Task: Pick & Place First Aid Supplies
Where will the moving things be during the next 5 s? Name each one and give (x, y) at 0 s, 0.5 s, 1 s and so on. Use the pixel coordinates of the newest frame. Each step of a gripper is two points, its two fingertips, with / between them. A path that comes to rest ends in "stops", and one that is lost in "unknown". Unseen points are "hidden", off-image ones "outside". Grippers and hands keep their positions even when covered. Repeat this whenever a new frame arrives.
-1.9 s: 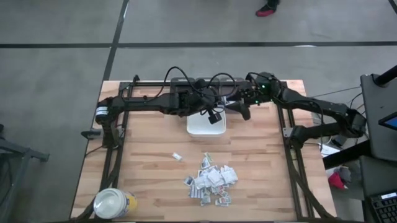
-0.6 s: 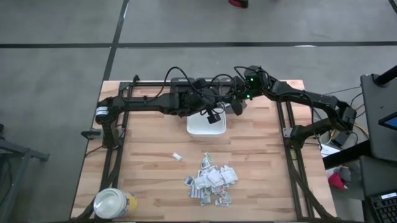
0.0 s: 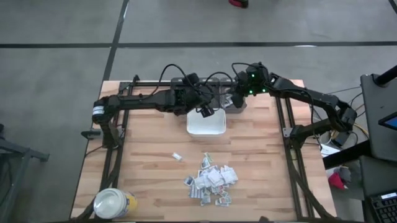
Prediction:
robot's left gripper: (207, 87)/(209, 91) (201, 99)/(203, 102) (192, 102)/(194, 106) (179, 107)/(181, 110) (172, 109)/(174, 112) (171, 113)/(173, 116) stops
robot's right gripper: (228, 91)/(228, 91) (229, 96)/(229, 96) (231, 98)/(231, 98) (230, 96)/(230, 96) (228, 95)/(230, 93) (229, 91)/(231, 89) (232, 94)/(233, 93) (231, 125)/(231, 123) (233, 146)/(232, 143) (235, 143)/(234, 139) (245, 137)/(244, 134)

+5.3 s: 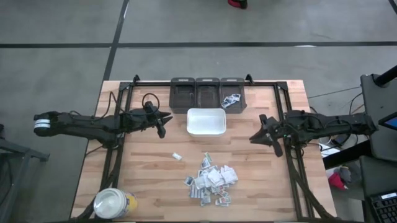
robot's left gripper: (171, 113)/(172, 116) (172, 113)/(174, 115) (174, 114)/(175, 117) (170, 129)/(172, 132) (182, 153)/(183, 156) (185, 168)/(186, 171) (186, 173)/(187, 176) (189, 174)/(191, 177) (188, 175)/(190, 178) (189, 175)/(189, 175) (199, 161)/(199, 161)
robot's right gripper: (251, 142)/(250, 140) (248, 144)/(248, 142) (252, 133)/(252, 132) (258, 132)/(257, 130) stops

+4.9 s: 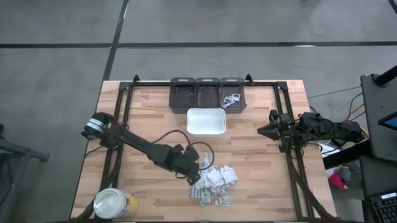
small white and blue packet: hidden (215, 142) (224, 111) (226, 103) (225, 102) (225, 100) (225, 99) (225, 99) (228, 94) (231, 87) (227, 94)
robot's left gripper: (195, 165)/(195, 165) (216, 134)/(216, 134) (223, 103)/(223, 103) (225, 96)/(225, 96) (224, 96)/(224, 96) (223, 93)/(223, 93) (223, 92)/(223, 92) (223, 92)/(223, 92) (221, 88)/(221, 89) (202, 80)/(205, 83) (193, 89)/(195, 92)
robot's right gripper: (257, 132)/(257, 131) (257, 130)/(257, 128) (249, 122)/(249, 121) (240, 108)/(240, 107) (232, 107)/(233, 102) (230, 102)/(232, 96) (224, 102)/(226, 97) (226, 96)/(226, 95) (227, 94)/(227, 94) (233, 86)/(233, 86) (228, 93)/(228, 93)

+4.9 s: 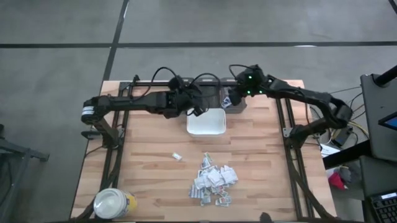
robot's left gripper: (194, 87)/(196, 90) (192, 97)/(194, 100) (182, 104)/(183, 106) (182, 107)/(183, 109) (180, 107)/(181, 108) (176, 111)/(176, 112) (170, 117)/(170, 118) (171, 127)/(171, 128) (172, 141)/(171, 142) (183, 151)/(183, 152) (194, 155)/(194, 156)
robot's right gripper: (228, 92)/(228, 92) (229, 97)/(229, 97) (232, 98)/(232, 98) (233, 97)/(233, 97) (233, 97)/(233, 97) (233, 97)/(233, 97) (232, 98)/(234, 96) (230, 96)/(232, 94) (233, 105)/(235, 103) (232, 123)/(233, 120) (237, 121)/(237, 118)

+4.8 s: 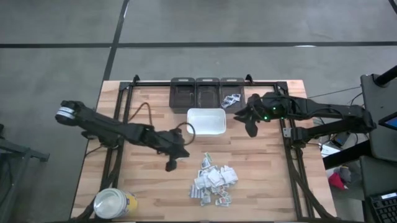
robot's left gripper: (189, 155)/(189, 156) (200, 154)/(200, 155) (207, 156)/(207, 157) (204, 159)/(205, 160) (204, 161)/(204, 162) (204, 160)/(206, 163) (204, 159)/(206, 163) (202, 160)/(205, 164) (202, 161)/(203, 162) (203, 158)/(203, 158) (219, 142)/(219, 142)
robot's right gripper: (234, 118)/(235, 115) (244, 124)/(243, 121) (254, 128)/(253, 124) (260, 129)/(259, 125) stops

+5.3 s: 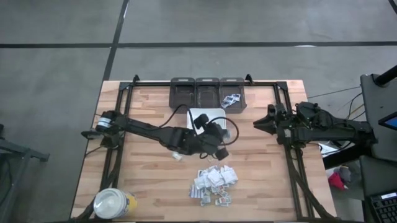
small white and blue packet: (227, 134) (228, 125) (228, 117) (228, 116) (228, 115) (227, 115) (227, 114) (227, 114) (228, 113) (234, 98) (236, 95)
robot's left gripper: (226, 129)/(226, 129) (226, 115)/(226, 115) (226, 113)/(226, 113) (225, 112)/(225, 112) (225, 112)/(225, 112) (225, 112)/(225, 113) (225, 112)/(225, 112) (226, 112)/(226, 114) (214, 105)/(217, 109) (187, 105)/(190, 109) (180, 115)/(184, 118)
robot's right gripper: (253, 126)/(253, 124) (240, 124)/(240, 119) (233, 116)/(234, 110) (227, 118)/(228, 111) (227, 115)/(227, 113) (228, 115)/(228, 115) (228, 115)/(228, 115) (228, 114)/(228, 114) (230, 113)/(230, 113) (239, 98)/(239, 98) (237, 97)/(237, 97)

